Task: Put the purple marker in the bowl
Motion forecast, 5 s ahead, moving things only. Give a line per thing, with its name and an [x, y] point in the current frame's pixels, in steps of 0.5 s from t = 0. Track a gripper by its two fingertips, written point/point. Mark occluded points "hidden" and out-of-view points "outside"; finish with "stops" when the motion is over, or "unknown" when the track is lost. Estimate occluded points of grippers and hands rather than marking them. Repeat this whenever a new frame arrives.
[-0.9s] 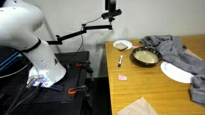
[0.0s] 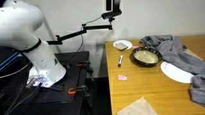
gripper: [117, 13]/[110, 11] [126, 18]/[113, 17] [134, 30]/[119, 29] [131, 41]/[117, 39] [127, 47]/[114, 45] [124, 54]/[113, 52] [124, 56]/[112, 54] [124, 57]/[113, 54] [124, 59]/[114, 56] [122, 60]/[115, 58] [120, 60]/[118, 59]

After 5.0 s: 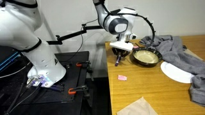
purple marker: [119, 60] [122, 54] [128, 48] [136, 42] [143, 40] [148, 43] [149, 47] [148, 51] [145, 56] [145, 58] [145, 58]
gripper: [120, 60]/[118, 59] [123, 54]/[121, 53] [130, 45]/[127, 45] [139, 40]/[136, 40] [147, 37]/[144, 37] [151, 41]/[148, 41] [151, 46]/[149, 45] [151, 50]/[149, 49] [152, 52]/[146, 48] [152, 47]/[144, 42] [146, 38]/[137, 34]

